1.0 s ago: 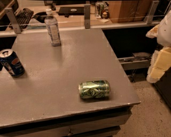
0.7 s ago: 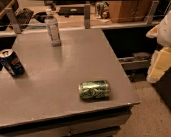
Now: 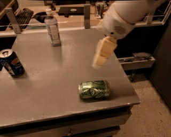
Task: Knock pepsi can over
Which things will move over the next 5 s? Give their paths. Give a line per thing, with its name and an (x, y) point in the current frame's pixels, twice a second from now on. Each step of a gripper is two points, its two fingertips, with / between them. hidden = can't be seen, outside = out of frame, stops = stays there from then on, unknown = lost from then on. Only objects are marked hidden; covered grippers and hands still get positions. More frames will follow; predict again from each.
blue Pepsi can: (12, 63) (12, 63) (12, 63) (12, 63) (12, 63) (12, 63) (12, 63) (12, 63) (13, 64) (29, 53) (40, 49)
robot gripper with yellow fingers: (96, 67)/(96, 28) (78, 62)/(79, 26) (69, 62)/(71, 25) (53, 63)/(57, 25) (35, 65)/(41, 29) (17, 67)/(24, 32) (9, 74)/(15, 40) (4, 72)/(8, 49) (3, 68)/(10, 50) (21, 57)/(26, 38) (34, 54)/(35, 35)

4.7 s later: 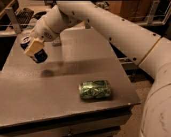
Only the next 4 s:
blue Pepsi can: (34, 50) (43, 49) (46, 53) (45, 57) (40, 58) (24, 69) (19, 82) (19, 89) (19, 82)
robot gripper with yellow fingers: (26, 54)/(31, 35) (38, 55)/(37, 35) (42, 59)/(38, 39) (42, 63)/(36, 43) (37, 65)/(30, 45) (37, 72)/(26, 45) (38, 74)/(25, 45) (43, 74)/(31, 45) (55, 74)/(46, 41)

